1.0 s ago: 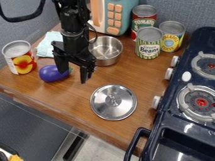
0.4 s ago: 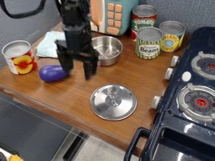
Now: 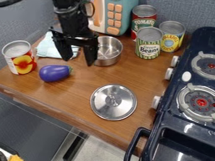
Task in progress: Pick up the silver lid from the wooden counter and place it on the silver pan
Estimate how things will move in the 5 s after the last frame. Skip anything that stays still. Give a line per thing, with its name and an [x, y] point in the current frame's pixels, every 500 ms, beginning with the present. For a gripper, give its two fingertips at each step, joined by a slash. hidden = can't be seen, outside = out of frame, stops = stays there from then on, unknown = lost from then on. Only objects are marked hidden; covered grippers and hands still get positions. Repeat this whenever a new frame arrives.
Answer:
silver lid: [114, 102] [114, 102] [114, 102] [114, 102] [114, 102] [113, 102] [112, 103] [111, 103] [104, 96] [91, 77] [90, 65]
black robot gripper: [67, 61]/[90, 66] [85, 68]/[113, 77] [92, 78]/[121, 85] [87, 91]/[115, 88] [87, 98]/[113, 89] [96, 107]/[118, 95] [102, 106]/[117, 99] [108, 106]/[115, 102] [101, 98]/[108, 96] [88, 80]/[94, 78] [87, 67]/[93, 66]

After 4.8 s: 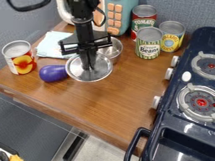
silver lid: [89, 67] [92, 61] [93, 57] [93, 55] [98, 50] [104, 47] [107, 43] stops
silver pan with wire handle: [102, 51] [102, 51] [102, 51] [102, 51] [102, 51] [103, 50] [106, 47] stops
black robot gripper: [86, 69]/[92, 68] [88, 63]/[94, 63] [90, 59]/[95, 58] [91, 55]/[96, 55] [96, 50]/[101, 50] [101, 47]/[106, 48] [104, 44]/[111, 44] [104, 44]/[114, 44] [103, 44]/[117, 44] [101, 47]/[117, 48] [93, 33]/[113, 36]

